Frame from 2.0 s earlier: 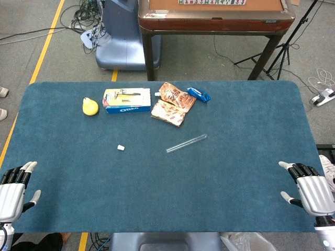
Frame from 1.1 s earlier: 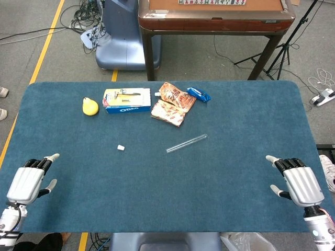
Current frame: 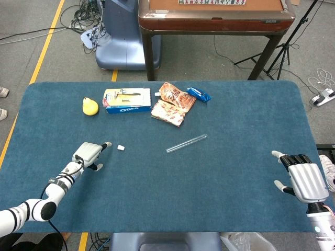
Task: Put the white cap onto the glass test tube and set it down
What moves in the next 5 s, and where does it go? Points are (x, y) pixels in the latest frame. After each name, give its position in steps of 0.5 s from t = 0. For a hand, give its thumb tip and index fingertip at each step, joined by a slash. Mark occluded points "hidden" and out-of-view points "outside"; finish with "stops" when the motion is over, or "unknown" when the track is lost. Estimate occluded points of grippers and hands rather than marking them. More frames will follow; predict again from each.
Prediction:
small white cap: (121, 148) (121, 148) (125, 148) (129, 149) stops
left robot hand: (102, 165)/(110, 144) (107, 167)/(116, 146) (112, 167)/(121, 147) (117, 168)/(127, 148) (116, 164)/(127, 143) (123, 155)/(130, 141) (126, 154)/(131, 142) (128, 154)/(132, 143) (129, 154)/(133, 143) (130, 153)/(133, 144) (129, 151)/(132, 144)
right robot hand: (275, 182)/(272, 152) (280, 184)/(278, 154) (283, 184)/(281, 154) (286, 186)/(285, 156) (286, 186)/(286, 156) (284, 187)/(283, 157) (284, 188)/(283, 158) (285, 188)/(285, 158) stops

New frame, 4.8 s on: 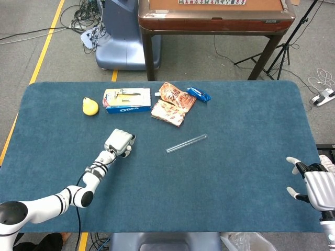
small white cap: (129, 149) (129, 148) (127, 146) (122, 145) (116, 148) (113, 150) (112, 150) (111, 151) (110, 150) (111, 146) (118, 139)
glass test tube: (187, 143) (187, 143) (187, 143) (187, 143) (187, 143) (187, 143) (187, 143) (187, 143) (186, 143) (185, 140) (182, 135)
left robot hand: (129, 152)/(132, 144) (130, 150)/(132, 144) (129, 148)/(130, 142) (124, 147)/(125, 141) (118, 150)/(119, 145) (115, 153)/(116, 146) (113, 153)/(114, 147) (112, 153)/(113, 147) (112, 153)/(113, 147) (113, 148)/(113, 142) (119, 142)/(119, 135)
right robot hand: (287, 188)/(287, 158) (288, 189)/(287, 159) (282, 184)/(279, 155) (251, 169)/(245, 147) (211, 156)/(204, 143) (195, 152)/(188, 140) (189, 150)/(184, 140) (185, 148)/(180, 141) (184, 147)/(180, 141) (181, 144)/(178, 138) (176, 140)/(174, 133)

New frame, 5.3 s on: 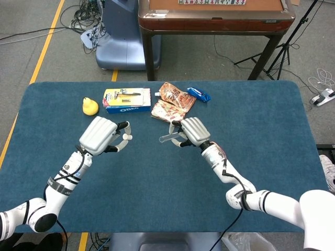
small white cap: (127, 137) (140, 140) (144, 145) (145, 145) (146, 146) (146, 146) (144, 145) (142, 145) (145, 148) (138, 154) (139, 157)
glass test tube: (180, 134) (171, 143) (167, 143) (167, 144) (167, 144) (166, 143) (166, 142) (166, 141) (167, 142) (161, 148) (162, 151)
left robot hand: (128, 140)/(128, 133) (140, 144)/(142, 136) (144, 149)/(147, 141) (145, 149)/(147, 142) (146, 150)/(148, 142) (147, 150)/(148, 142) (146, 148)/(149, 137) (139, 146)/(147, 127) (127, 143)/(136, 113) (123, 145)/(131, 115) (120, 146)/(128, 116)
right robot hand: (172, 140)/(171, 132) (162, 145)/(160, 138) (158, 148)/(157, 141) (156, 148)/(156, 141) (155, 148)/(155, 141) (155, 147)/(153, 140) (155, 146)/(153, 139) (159, 146)/(157, 139) (164, 147)/(162, 140) (157, 152)/(155, 146) (158, 155)/(155, 146)

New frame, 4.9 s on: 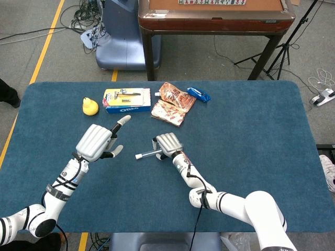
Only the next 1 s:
left robot hand: (122, 146)/(130, 117) (114, 143)/(119, 113) (67, 150)/(67, 122)
right robot hand: (157, 155)/(155, 149) (162, 155)/(154, 135) (219, 152)/(216, 134)

